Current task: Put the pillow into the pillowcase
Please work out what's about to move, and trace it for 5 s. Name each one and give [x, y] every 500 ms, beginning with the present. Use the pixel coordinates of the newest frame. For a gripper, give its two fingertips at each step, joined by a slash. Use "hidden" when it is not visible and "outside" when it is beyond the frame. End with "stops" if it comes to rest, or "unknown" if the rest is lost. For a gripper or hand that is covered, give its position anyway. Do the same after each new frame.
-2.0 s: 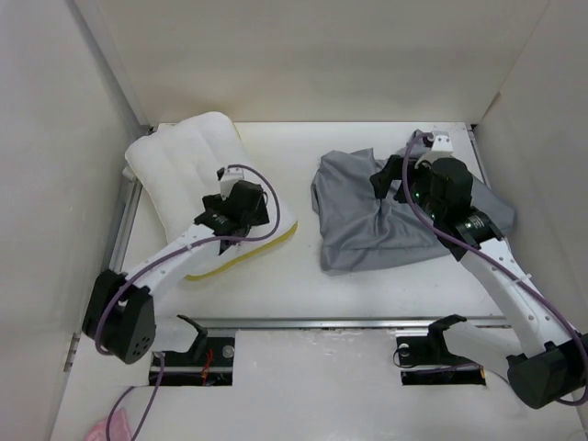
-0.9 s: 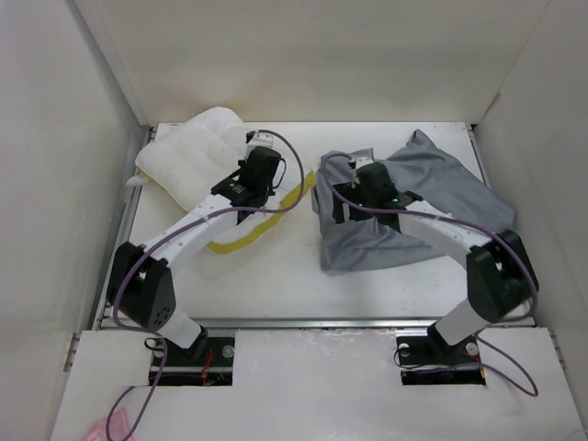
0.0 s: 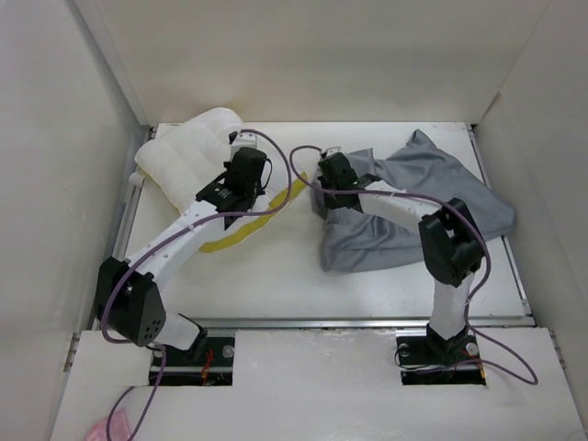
white pillow with yellow edge: [220, 179] [235, 188] [246, 187] [263, 175] [262, 183] [263, 184] [275, 178] [297, 165] [294, 166] [295, 168] [290, 177]
grey pillowcase: [404, 204] [411, 202] [411, 201] [413, 198] [413, 200] [414, 200] [421, 195] [427, 189] [428, 192] [425, 194] [419, 201]
robot's left gripper: [248, 181]/[249, 181] [279, 197]/[280, 197] [292, 201]/[293, 202] [323, 170]/[325, 170] [273, 200]/[306, 200] [284, 219]/[300, 221] [308, 208]/[310, 208] [330, 186]/[331, 186] [329, 186]/[330, 185] [325, 192]/[330, 191] [283, 194]/[316, 185]
robot's right gripper: [332, 200]/[332, 200] [345, 182]/[345, 182] [348, 169]/[348, 169] [340, 178]/[340, 178] [342, 187]/[365, 184] [343, 232]/[365, 228] [336, 215]/[336, 215] [339, 221]/[339, 221] [342, 235]/[342, 235] [330, 229]/[330, 229] [342, 227]/[362, 222]

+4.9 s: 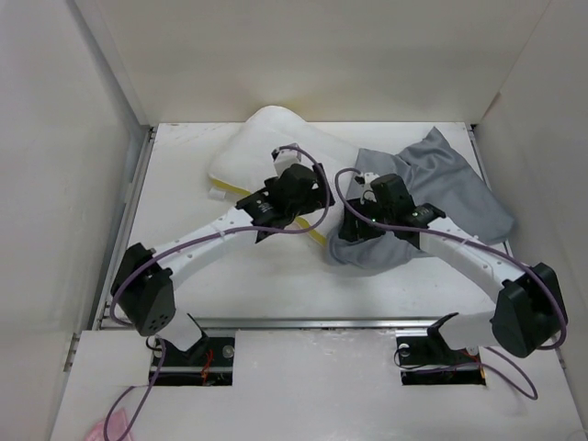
white pillow with yellow edge: [290, 177] [290, 177] [292, 177] [293, 181] [298, 191] [297, 192] [289, 199] [285, 202] [277, 192] [265, 176] [263, 171]
grey pillowcase: [419, 201] [419, 201] [419, 201] [420, 202] [422, 205] [416, 203] [412, 207] [412, 209] [404, 197] [391, 177] [388, 172]
robot's left gripper: [297, 201]/[329, 193] [272, 148]/[303, 141] [298, 149]/[326, 153] [315, 157]/[316, 157] [311, 166]/[312, 166] [305, 156]/[306, 156] [272, 162]/[304, 155] [281, 212]/[314, 218] [292, 231]/[323, 241] [261, 212]/[292, 224] [240, 191]/[263, 213]
robot's right gripper: [340, 234]/[355, 231] [355, 167]/[382, 167] [360, 155]/[383, 158] [356, 157]/[372, 159] [352, 159]/[352, 159] [317, 143]/[317, 143] [309, 165]/[333, 165] [352, 211]/[379, 212] [338, 214]/[363, 215] [335, 174]/[361, 173] [340, 204]/[365, 201]

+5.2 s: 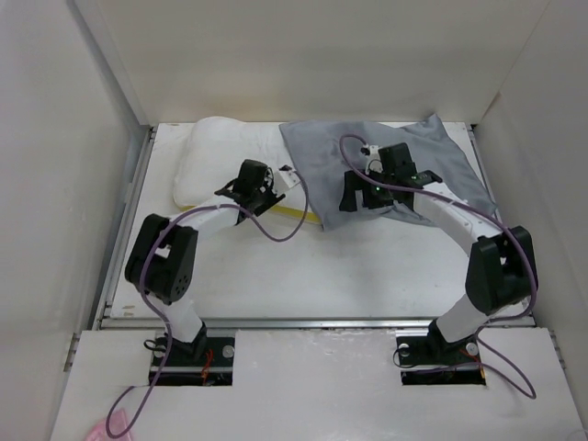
white pillow with yellow edge: [264, 171] [277, 166] [283, 173] [295, 181] [299, 187] [302, 192] [303, 195] [303, 195] [305, 195] [310, 197] [303, 196]
grey pillowcase: [388, 172] [397, 170] [400, 170] [403, 174] [396, 185] [394, 190] [392, 192] [392, 192] [393, 193] [393, 194] [371, 199]
robot's left gripper: [257, 192]/[263, 201] [276, 191]/[277, 192] [280, 196]/[282, 198] [302, 200]/[303, 201] [303, 198]/[304, 198] [288, 197]/[317, 202] [224, 174]/[258, 165] [200, 161]/[228, 152] [227, 168]/[228, 167] [237, 157]/[238, 157] [245, 136]/[246, 136]
robot's right gripper: [340, 208]/[364, 204] [331, 212]/[351, 208] [343, 210]/[344, 210] [320, 197]/[320, 197] [297, 214]/[299, 213] [298, 234]/[308, 219] [327, 194]/[355, 184] [311, 151]/[340, 144] [301, 158]/[313, 154] [292, 155]/[292, 155] [258, 150]/[258, 150]

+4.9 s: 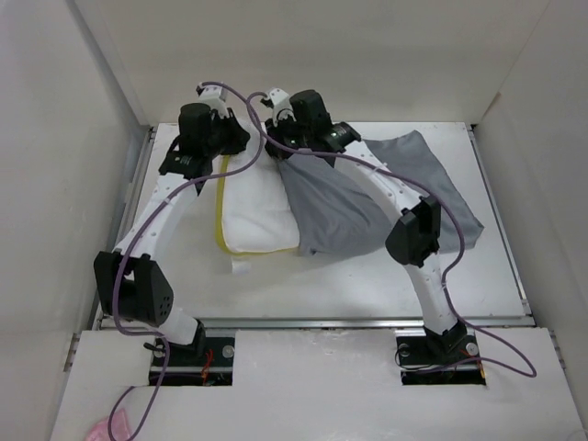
white pillow with yellow edge: [308, 193] [303, 213] [310, 239] [311, 241] [313, 209] [309, 190] [309, 190] [312, 182] [315, 178] [326, 171] [327, 176]
grey pillowcase: [379, 196] [368, 212] [373, 228] [373, 230] [367, 187] [352, 166] [352, 164] [354, 156] [355, 153] [362, 151] [364, 158]
robot's left gripper: [248, 135]/[250, 135] [239, 183]/[244, 181] [226, 193]/[255, 181] [253, 231]/[282, 225] [270, 212]/[299, 209] [289, 230]/[319, 245] [295, 244]/[297, 245] [312, 225]/[314, 226] [311, 226]/[313, 226] [326, 200]/[328, 201] [304, 205]/[337, 212]
robot's right gripper: [263, 152]/[263, 152] [258, 189]/[258, 189] [273, 210]/[292, 195] [338, 250]/[365, 242] [330, 183]/[356, 183] [344, 173]/[372, 170] [350, 220]/[377, 216] [335, 234]/[362, 225] [355, 203]/[355, 203] [331, 214]/[331, 214] [330, 233]/[345, 222]

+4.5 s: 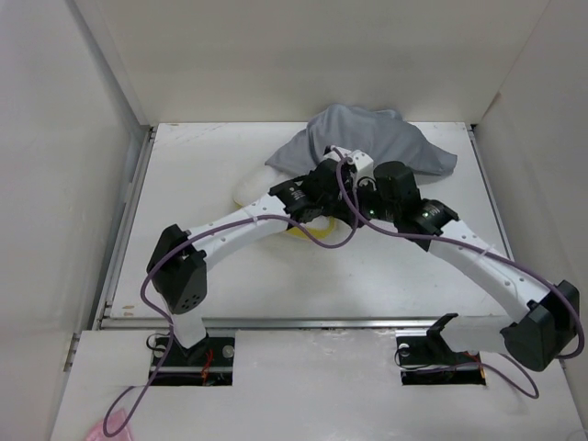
white pillow with yellow edge: [326, 171] [327, 176] [328, 181] [328, 184] [331, 182] [331, 182] [336, 179] [337, 184] [333, 192] [333, 195] [341, 181]
grey pillowcase: [362, 151] [364, 158] [366, 166] [368, 171] [373, 171] [373, 171] [366, 172] [363, 176] [359, 181] [357, 183] [361, 167]
robot's left gripper: [326, 200]/[328, 201] [304, 205]/[337, 212] [250, 222]/[283, 213] [227, 202]/[250, 184] [255, 186]/[259, 183] [257, 185]/[260, 183] [272, 163]/[274, 162] [259, 187]/[282, 174] [237, 215]/[262, 203] [293, 268]/[310, 270] [323, 243]/[325, 243]
robot's right gripper: [331, 214]/[331, 214] [330, 233]/[345, 222] [324, 216]/[346, 201] [286, 160]/[304, 149] [282, 161]/[296, 153] [287, 161]/[287, 161] [257, 160]/[257, 160] [264, 168]/[268, 164] [321, 171]/[347, 162] [350, 230]/[379, 231] [350, 201]/[378, 200]

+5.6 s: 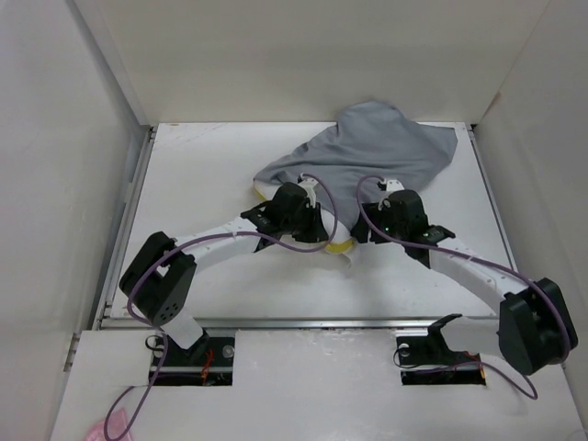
white pillow with yellow edge: [343, 177] [356, 186] [424, 234] [416, 235] [410, 239] [413, 241] [410, 239] [364, 177] hidden hidden hidden
grey pillowcase: [361, 164] [377, 176] [456, 239] [436, 240] [427, 246] [439, 257] [436, 253] [382, 178] [353, 184] [348, 190] [348, 190]
robot's left gripper: [325, 235]/[327, 236] [328, 229]/[329, 229] [348, 208]/[350, 208] [332, 215]/[333, 215] [324, 230]/[325, 230] [327, 235]/[328, 235] [339, 229]/[340, 229] [351, 209]/[359, 214] [274, 238]/[298, 235] [231, 239]/[245, 228] [246, 212]/[265, 201]
robot's right gripper: [353, 231]/[371, 229] [362, 225]/[362, 225] [354, 231]/[354, 231] [326, 237]/[336, 230] [326, 189]/[353, 177] [344, 193]/[348, 192] [316, 172]/[316, 172] [292, 157]/[292, 157] [272, 188]/[277, 184] [273, 193]/[292, 179] [294, 193]/[317, 180]

